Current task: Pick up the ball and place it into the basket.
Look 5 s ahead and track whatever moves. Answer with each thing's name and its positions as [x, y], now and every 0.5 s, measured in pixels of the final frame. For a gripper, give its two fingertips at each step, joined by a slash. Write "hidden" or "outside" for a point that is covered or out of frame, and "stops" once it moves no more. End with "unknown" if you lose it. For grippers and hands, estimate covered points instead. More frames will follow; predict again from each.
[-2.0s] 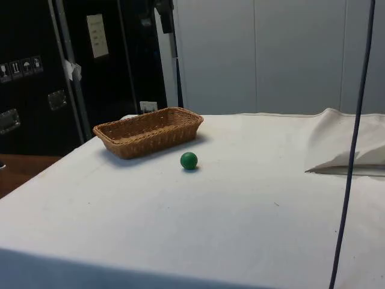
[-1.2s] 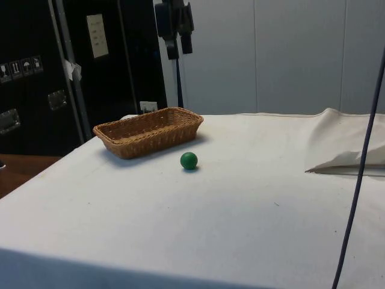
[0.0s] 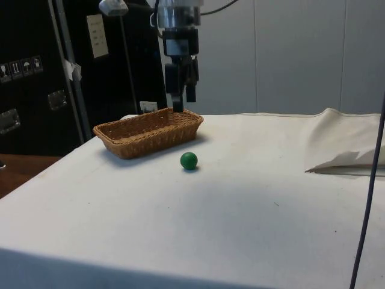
green ball: [189, 161] [189, 161] [189, 161] [189, 161] [189, 161] [189, 161] [182, 149] [176, 131] [168, 118] [161, 106] [158, 102]
black two-finger gripper: [178, 111]/[191, 101] [178, 133]/[191, 121] [181, 148]/[193, 136] [183, 160]/[194, 147] [182, 164]/[193, 151] [185, 165]/[191, 157] [179, 152]/[186, 145] [172, 134]/[179, 128] [164, 121]/[172, 116] [156, 108]/[165, 104] [152, 104]/[163, 101]

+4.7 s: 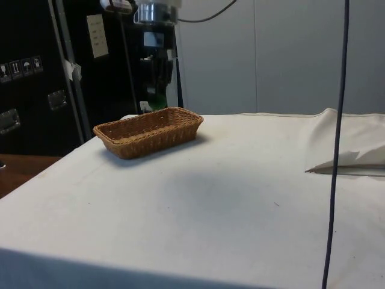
green ball: [158, 101] [158, 103] [158, 105] [159, 108] [159, 111] [160, 110] [159, 116] [158, 122] [157, 129] [157, 134] [157, 134]
black two-finger gripper: [152, 102]/[162, 99] [152, 105]/[163, 102] [153, 108]/[163, 104] [153, 111]/[164, 107] [153, 114]/[164, 109] [153, 113]/[165, 109] [153, 119]/[165, 114] [152, 126]/[164, 121] [150, 130]/[165, 123] [146, 128]/[167, 120] [142, 116]/[163, 109]

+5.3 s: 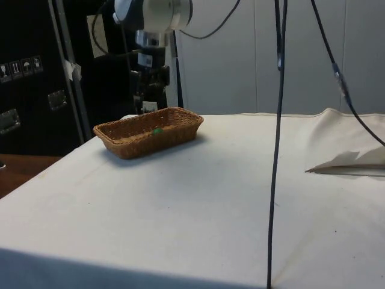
black two-finger gripper: [139, 109]/[161, 102] [136, 96]/[158, 90] [135, 88]/[156, 83] [135, 82]/[155, 80] [132, 82]/[151, 82] [134, 77]/[152, 82] [142, 72]/[159, 73] [152, 71]/[168, 71] [167, 68]/[179, 67] [174, 76]/[186, 72] [176, 92]/[188, 85]

